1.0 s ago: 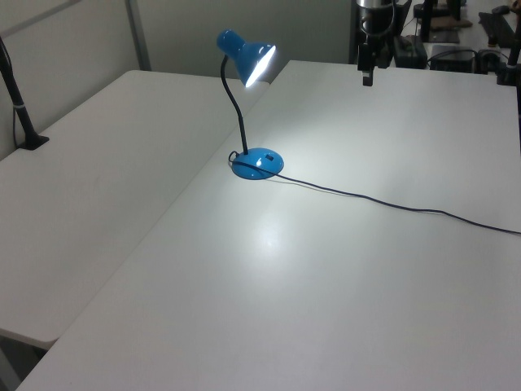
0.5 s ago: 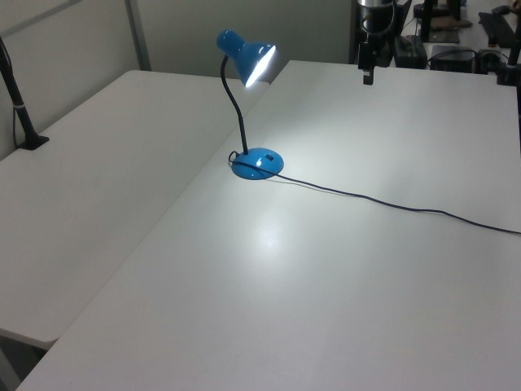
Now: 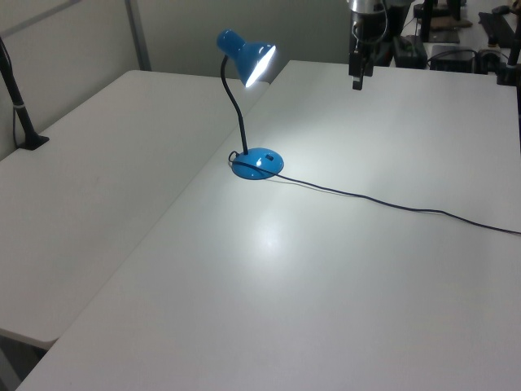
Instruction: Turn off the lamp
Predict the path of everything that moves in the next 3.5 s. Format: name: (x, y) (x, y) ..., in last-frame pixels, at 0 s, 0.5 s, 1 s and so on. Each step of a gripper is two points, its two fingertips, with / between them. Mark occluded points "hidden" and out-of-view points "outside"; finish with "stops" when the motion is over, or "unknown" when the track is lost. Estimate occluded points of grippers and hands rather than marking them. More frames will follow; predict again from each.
gripper: (366, 77)/(356, 90) (325, 112)/(324, 112) (302, 124)/(302, 124) (285, 142)/(284, 142) (271, 151)/(270, 151) (269, 156)/(269, 156) (269, 157)/(269, 157) (295, 155)/(295, 155)

